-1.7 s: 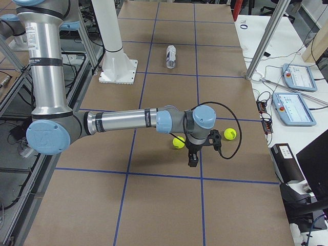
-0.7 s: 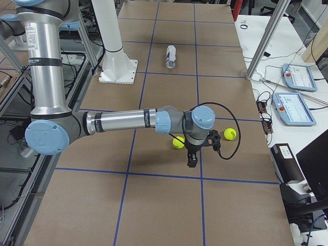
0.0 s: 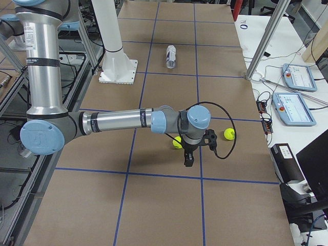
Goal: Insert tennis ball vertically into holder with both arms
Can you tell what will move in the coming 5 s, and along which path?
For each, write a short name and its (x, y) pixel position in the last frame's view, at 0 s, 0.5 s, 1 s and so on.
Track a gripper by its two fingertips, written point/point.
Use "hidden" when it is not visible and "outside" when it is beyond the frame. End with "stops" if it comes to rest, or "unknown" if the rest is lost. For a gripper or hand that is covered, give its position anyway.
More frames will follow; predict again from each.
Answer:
robot's left gripper: outside (189, 1)/(185, 4) (194, 11)/(188, 13) (192, 25)/(184, 25) (190, 37)/(180, 38) (184, 45)/(174, 47) (181, 52)/(170, 54) (180, 56)/(169, 56) (178, 59)/(167, 59) (176, 61)/(165, 61) (176, 63)/(165, 63)
robot's right gripper: (184, 147)/(186, 164) (181, 147)/(183, 164) (180, 147)/(182, 164) (180, 148)/(182, 165) (180, 148)/(182, 165) (180, 148)/(181, 165) (180, 148)/(181, 165) stops

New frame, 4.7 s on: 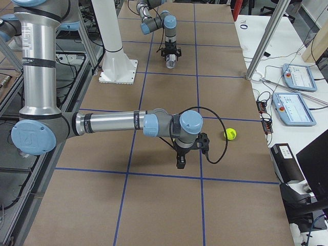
clear tennis ball can: (171, 56) (171, 57) (171, 58) (171, 58) (171, 58) (171, 58) (172, 56) (173, 54) (176, 55) (181, 59) (182, 61)
robot's left gripper: (176, 62)/(165, 62) (176, 63)/(165, 63) (176, 66)/(165, 66) (176, 66)/(166, 66) (177, 65)/(166, 65) (176, 65)/(166, 65) (175, 66)/(166, 66) (178, 59)/(169, 60) (182, 53)/(172, 56) (189, 55)/(179, 59) (191, 51)/(182, 55)
robot's right gripper: (178, 148)/(179, 165) (178, 148)/(179, 165) (178, 148)/(179, 165) (178, 148)/(179, 165) (178, 148)/(179, 165) (178, 148)/(179, 165) (178, 147)/(179, 164) (178, 146)/(179, 163) (178, 146)/(179, 163) (179, 145)/(181, 162) (183, 145)/(185, 162)

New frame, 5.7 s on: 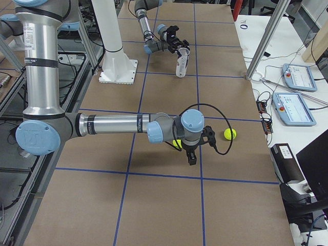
yellow tennis ball: (178, 142) (178, 142) (178, 142) (178, 142) (178, 142) (178, 142) (178, 142) (178, 141) (182, 125) (189, 98) (191, 68)
robot's right gripper: (186, 144)/(191, 161) (186, 142)/(192, 158) (186, 140)/(193, 155) (186, 137)/(192, 152) (182, 130)/(184, 144) (179, 133)/(182, 146) (178, 134)/(181, 147) (179, 137)/(181, 147) (182, 124)/(184, 133) (191, 90)/(190, 99) (193, 62)/(191, 70)

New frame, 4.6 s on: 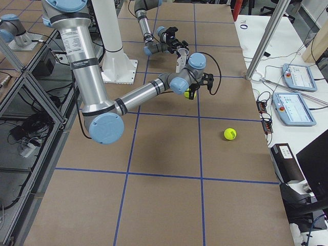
yellow tennis ball: (190, 94) (191, 63) (188, 55) (186, 50) (184, 49) (182, 58) (181, 67) (180, 72) stops
robot's right gripper: (192, 85)/(191, 94) (193, 59)/(190, 67) (189, 44)/(186, 52) (186, 42)/(183, 50) (185, 43)/(183, 51) (186, 42)/(182, 52) (186, 42)/(182, 52) (192, 54)/(189, 65) (212, 89)/(210, 100) (229, 114)/(228, 125) (230, 120)/(227, 130)

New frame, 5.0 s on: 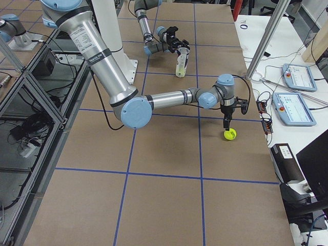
yellow tennis ball: (230, 134) (231, 134) (231, 134) (230, 130) (217, 106) (204, 81) (194, 63) (187, 49) (184, 46) (181, 46) (181, 54)
robot's right gripper: (230, 120)/(227, 130) (229, 126)/(227, 136) (229, 131)/(228, 137) (231, 127)/(230, 133) (226, 103)/(224, 109) (204, 73)/(201, 79) (194, 58)/(190, 64) (188, 45)/(184, 51) (182, 41)/(178, 47) stops

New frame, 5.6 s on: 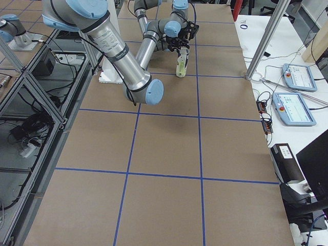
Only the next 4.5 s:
robot's left gripper: (188, 49)/(179, 53) (188, 45)/(178, 49) (187, 39)/(177, 43) (199, 31)/(192, 36) (211, 22)/(207, 27) (215, 12)/(212, 17) (207, 4)/(206, 8) outside/(199, 3) outside/(189, 1) outside/(185, 1)
robot's right gripper: (185, 40)/(179, 49) (186, 39)/(180, 49) (190, 45)/(183, 55) (196, 67)/(191, 78) (205, 85)/(202, 96) (210, 99)/(208, 111) (210, 113)/(210, 126) (206, 124)/(207, 138) (199, 138)/(202, 154) (191, 144)/(194, 161)

